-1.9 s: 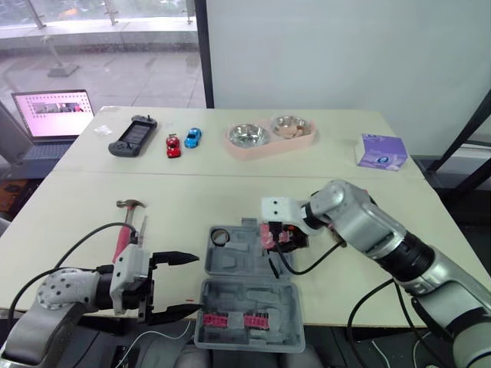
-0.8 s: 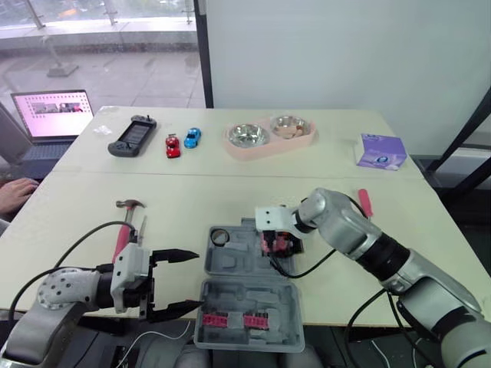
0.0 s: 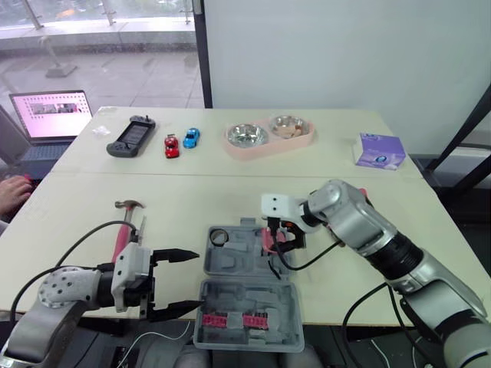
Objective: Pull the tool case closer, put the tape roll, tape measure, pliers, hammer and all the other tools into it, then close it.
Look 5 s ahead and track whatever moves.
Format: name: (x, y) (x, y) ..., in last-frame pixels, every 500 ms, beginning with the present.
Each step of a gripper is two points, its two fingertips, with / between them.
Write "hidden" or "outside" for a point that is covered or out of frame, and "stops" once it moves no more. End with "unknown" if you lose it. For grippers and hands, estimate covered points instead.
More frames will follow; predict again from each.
left gripper: (200, 255)/(205, 302) (199, 258)/(204, 304) (199, 259)/(204, 305) (198, 258)/(204, 304) (198, 257)/(204, 302) (189, 255)/(196, 299) (136, 252)/(153, 285) (61, 273)/(87, 295) (68, 275)/(94, 298) (145, 260)/(164, 292) (177, 252)/(195, 288)
right gripper: (270, 225)/(270, 249) (265, 224)/(262, 246) (261, 224)/(256, 235) (266, 227)/(261, 238) (267, 231)/(263, 242) (279, 231)/(274, 241) (328, 217)/(320, 228) (377, 233)/(362, 250) (381, 241)/(361, 258) (352, 236)/(329, 246) (342, 232)/(324, 237)

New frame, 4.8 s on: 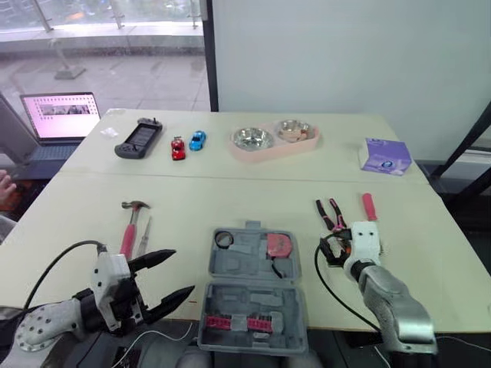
pink and black pliers: (333, 224) (333, 224) (314, 230) (266, 246) (245, 254) (242, 258) (241, 260) (241, 261) stops
left gripper: (176, 251)/(195, 286) (179, 255)/(196, 292) (176, 259)/(192, 298) (166, 263)/(179, 302) (161, 264)/(174, 304) (160, 261)/(173, 302) (159, 258)/(173, 299) (159, 256)/(173, 295) (159, 254)/(173, 293) (157, 256)/(172, 294) (153, 250)/(171, 283)
right gripper: (343, 232)/(321, 239) (341, 230)/(327, 234) (322, 232)/(315, 236) (278, 239)/(277, 249) (258, 246)/(258, 257) (252, 251)/(252, 262) (249, 253)/(248, 264) (243, 253)/(241, 264) (227, 253)/(226, 257) (233, 262)/(232, 266) (239, 259)/(237, 263)

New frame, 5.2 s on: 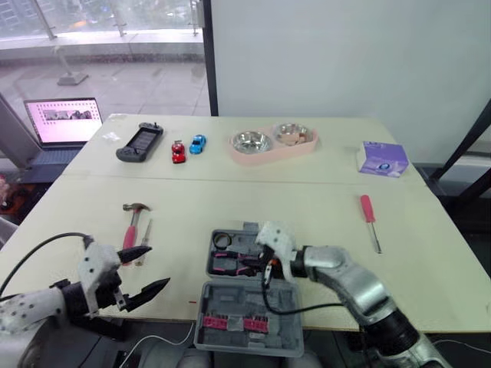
grey plastic tool case: (250, 291) (250, 291) (250, 289) (250, 280) (246, 259) (243, 255) stops
pink tape measure: hidden (277, 245) (276, 244) (274, 238) (269, 222) (269, 219) (266, 216) stops
pink and black pliers: (245, 264) (245, 264) (245, 262) (244, 256) (239, 239) (239, 234) stops
black tape roll: (222, 240) (222, 240) (221, 238) (220, 233) (218, 219) (219, 214) stops
left gripper: (152, 248)/(170, 278) (183, 267)/(183, 270) (208, 271)/(208, 274) (210, 269)/(210, 272) (210, 250)/(209, 252) (209, 243)/(209, 245) (207, 240)/(207, 243) (207, 239)/(206, 242) (207, 242)/(206, 244) (203, 243)/(203, 246) (163, 248)/(167, 251)
right gripper: (241, 258)/(239, 262) (312, 268)/(311, 272) (299, 280)/(298, 284) (288, 270)/(287, 273) (281, 251)/(280, 254) (278, 247)/(278, 250) (276, 243)/(275, 246) (274, 241)/(274, 244) (275, 244)/(275, 247) (280, 245)/(279, 249) (314, 247)/(310, 253)

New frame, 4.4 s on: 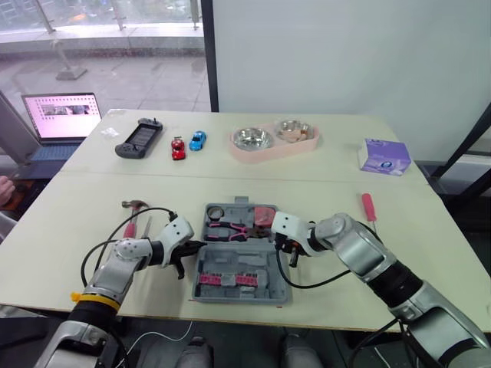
clear tester screwdriver: (143, 240) (143, 240) (143, 240) (143, 240) (143, 240) (144, 240) (145, 240) (147, 239) (148, 238) (156, 205) (198, 237)
left gripper: (207, 243)/(206, 245) (189, 245)/(188, 247) (61, 259)/(85, 270) (18, 273)/(50, 284) (75, 249)/(105, 255) (114, 239)/(140, 242) (143, 234)/(166, 235) (144, 235)/(158, 236) (146, 236)/(151, 236) (160, 202)/(163, 205) (206, 234)/(206, 239)
right gripper: (275, 245)/(275, 248) (296, 249)/(295, 252) (384, 238)/(369, 254) (408, 247)/(388, 263) (358, 225)/(342, 246) (315, 220)/(303, 246) (278, 222)/(269, 252) (279, 222)/(269, 251) (280, 221)/(269, 249) (281, 222)/(269, 250) (285, 222)/(272, 248)

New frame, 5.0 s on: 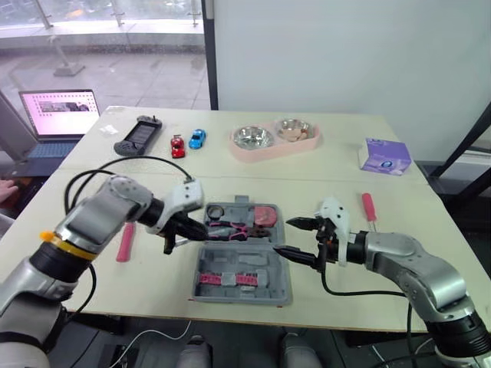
clear tester screwdriver: (198, 237) (209, 241) (221, 245) (231, 247) (233, 247) (232, 249) stops
left gripper: (206, 234)/(206, 239) (215, 238)/(214, 243) (224, 243)/(223, 247) (231, 247)/(230, 251) (234, 246)/(232, 251) (231, 247)/(229, 251) (229, 248)/(226, 251) (227, 249)/(225, 252) (230, 250)/(227, 253) (232, 251)/(230, 254) (234, 251)/(232, 255)
right gripper: (285, 222)/(272, 248) (287, 224)/(273, 251) (289, 227)/(275, 254) (290, 229)/(276, 256) stops

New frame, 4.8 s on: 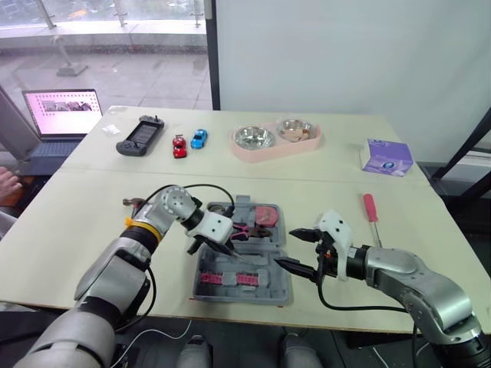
left gripper: (234, 251)/(232, 255) (235, 250)/(233, 254) (235, 249)/(233, 252) (236, 248)/(234, 252) (236, 248)/(234, 252) (236, 252)/(234, 255) (237, 251)/(235, 255) (237, 249)/(235, 253) (232, 243)/(232, 256) (226, 231)/(230, 251) (229, 228)/(230, 237)

